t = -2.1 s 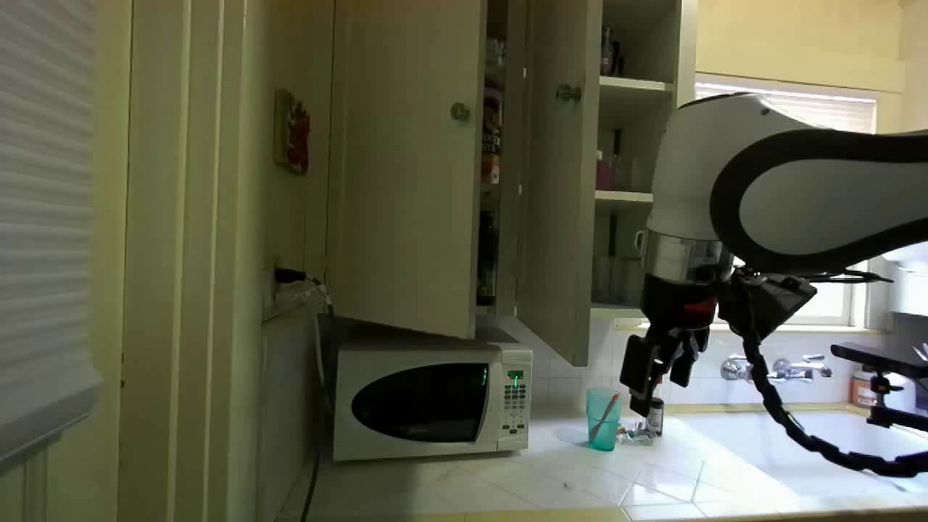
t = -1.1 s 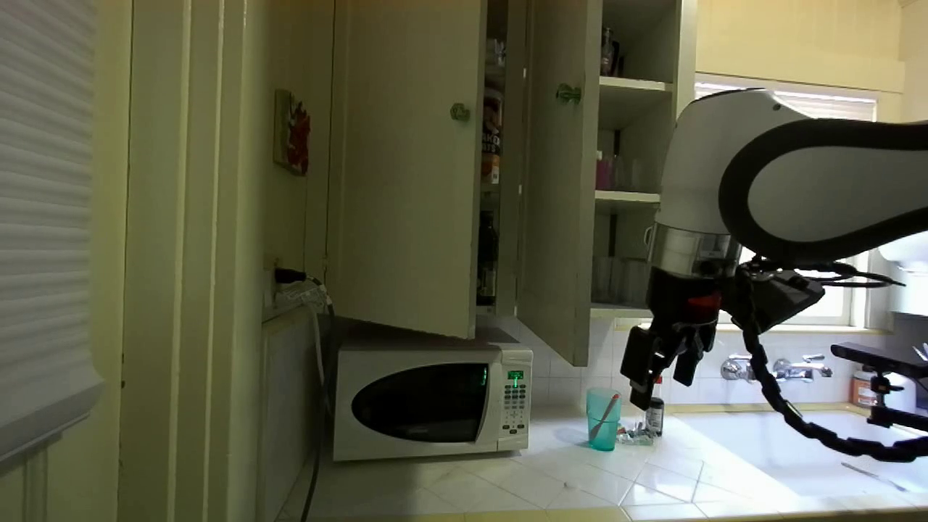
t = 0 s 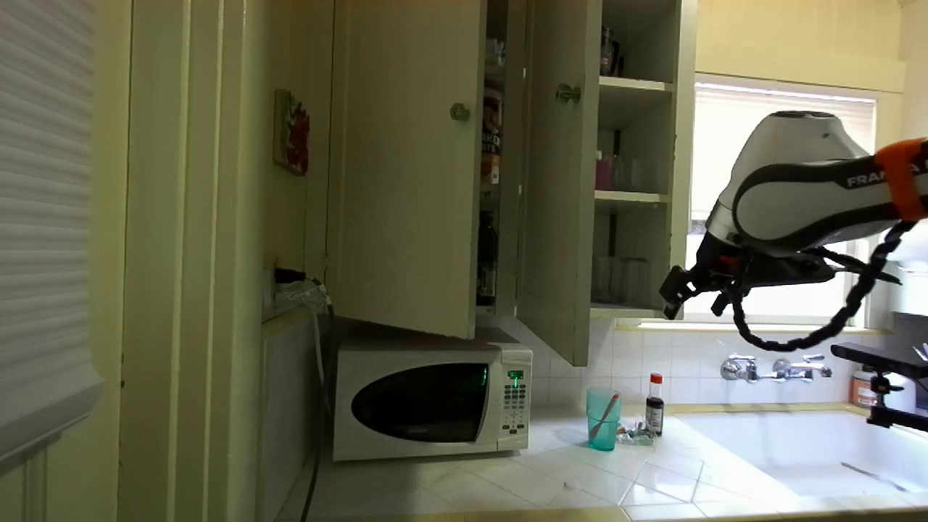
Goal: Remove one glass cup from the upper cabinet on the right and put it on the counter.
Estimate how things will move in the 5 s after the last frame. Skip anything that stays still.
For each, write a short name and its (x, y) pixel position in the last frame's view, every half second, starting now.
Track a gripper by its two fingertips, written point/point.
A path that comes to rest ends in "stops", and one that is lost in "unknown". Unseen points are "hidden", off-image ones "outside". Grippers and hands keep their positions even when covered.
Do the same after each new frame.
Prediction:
gripper: (714, 314)/(671, 319) (665, 292)/(627, 288) (651, 283)/(614, 278) (616, 276)/(580, 268) (646, 274)/(610, 273) (637, 263)/(601, 261) (619, 263)/(585, 263) (607, 271)/(572, 271) (601, 291)/(566, 291) (602, 287)/(567, 287) (594, 278)/(560, 279)

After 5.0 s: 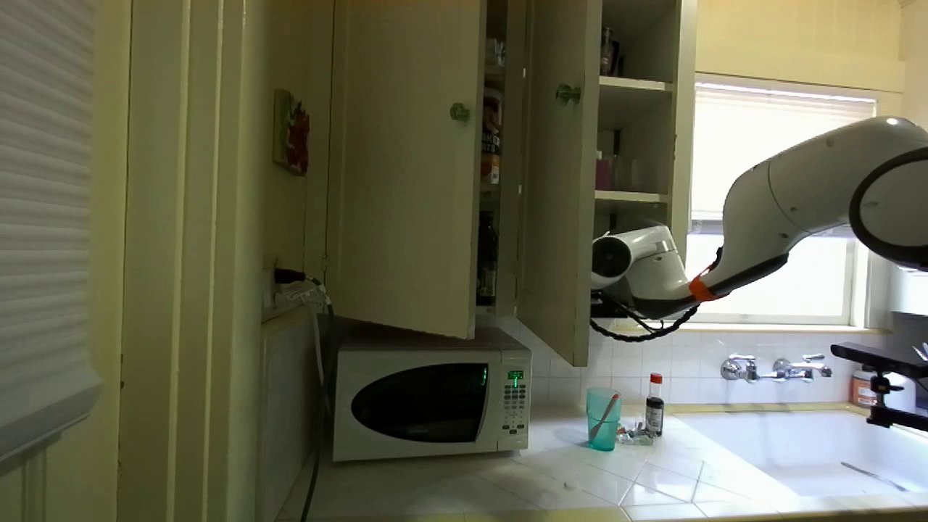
gripper: (594, 278)/(560, 279) (586, 288)/(552, 288) (579, 292)/(546, 291) (578, 292)/(545, 290) (572, 291)/(540, 290) (574, 300)/(542, 299) (576, 298)/(545, 296) (570, 296)/(546, 295) (569, 295)/(545, 295) (576, 295)/(551, 295) (590, 279)/(565, 279)

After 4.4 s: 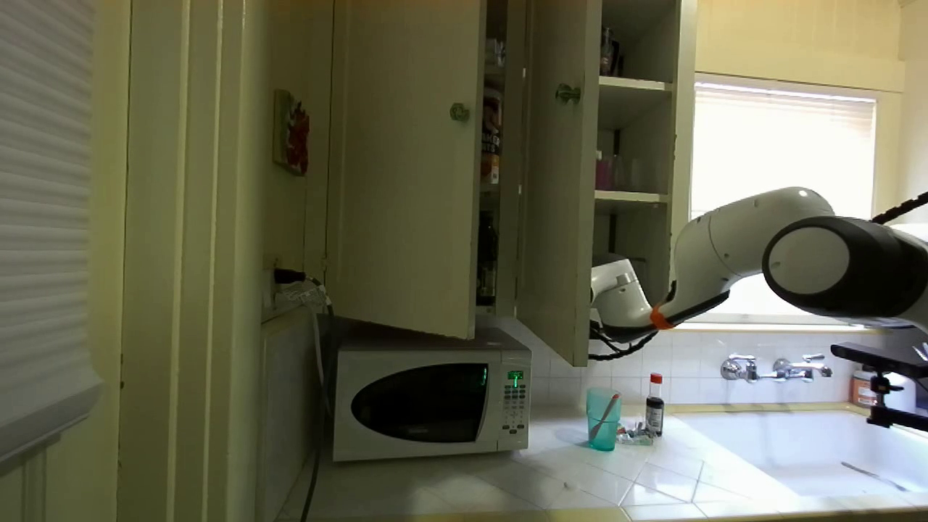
gripper: (573, 295)/(549, 295) (589, 282)/(563, 282) (595, 283)/(569, 282) (612, 289)/(585, 286) (624, 296)/(595, 293) (634, 318)/(603, 315) (640, 334)/(608, 332) (662, 371)/(630, 366) (661, 385)/(629, 381) (655, 425)/(623, 419) (644, 447)/(613, 440)

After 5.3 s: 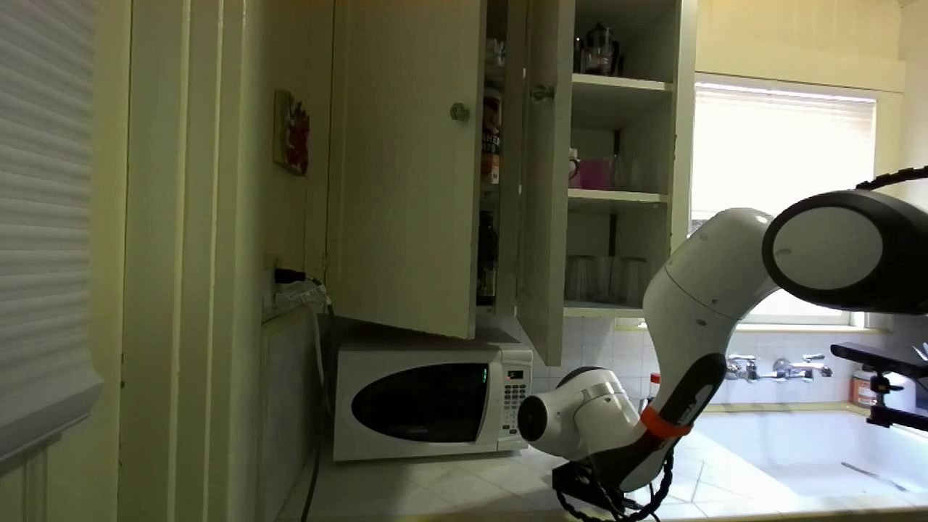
clear glass cup: hidden hidden hidden (589, 412) (594, 398) (597, 385) (585, 408) (588, 430) (598, 437) (605, 442) (602, 454)
gripper: (643, 457)/(613, 449) (639, 460)/(609, 452) (622, 443)/(592, 438) (606, 437)/(575, 435) (616, 436)/(585, 432) (605, 403)/(574, 398) (590, 425)/(559, 422) (597, 451)/(565, 450) (618, 466)/(585, 466) (619, 460)/(586, 459) (620, 473)/(586, 473)

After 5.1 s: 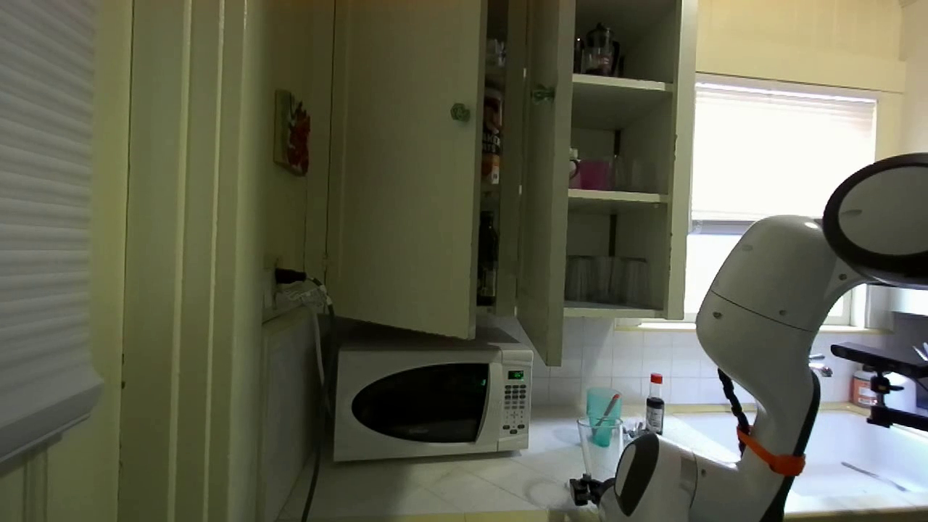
clear glass cup: (600, 458) (595, 458) (573, 447) (558, 456) (548, 467) (560, 471) (551, 471) (532, 467) (523, 465) (542, 470) (568, 469)
gripper: (617, 478)/(583, 478) (611, 475)/(576, 475) (585, 463)/(551, 464) (566, 476)/(533, 476) (558, 484)/(524, 486) (578, 491)/(545, 495) (569, 489)/(536, 493) (539, 486)/(505, 489) (528, 483)/(494, 485) (556, 494)/(522, 494) (580, 488)/(547, 488)

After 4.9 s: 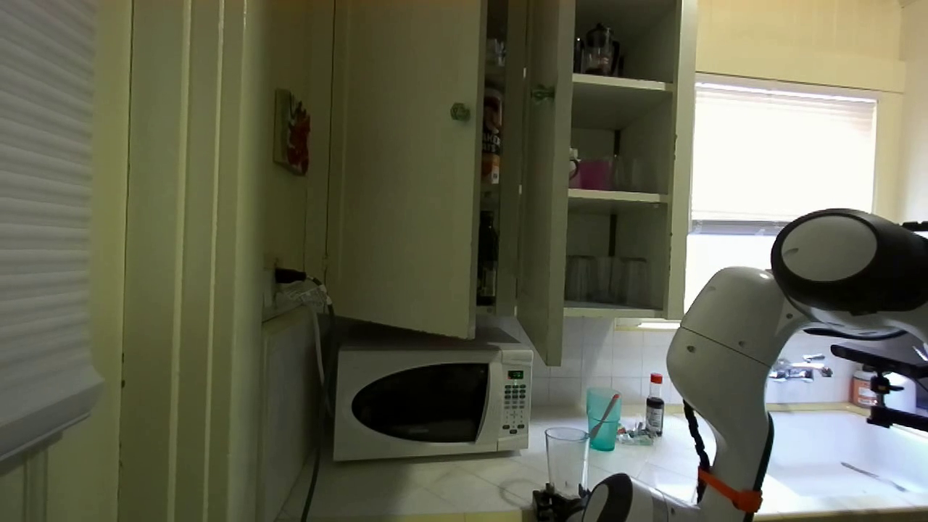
clear glass cup: (567, 470) (578, 467) (592, 464) (567, 466) (543, 468) (537, 468) stops
gripper: (579, 489)/(546, 488) (593, 484)/(561, 484) (606, 477)/(574, 478) (576, 480)/(543, 484) (554, 483)/(522, 488) (550, 484)/(518, 490) (549, 484)/(516, 490) (549, 485)/(515, 491) (553, 485)/(512, 492) (553, 484)/(512, 492) (548, 489)/(506, 496)

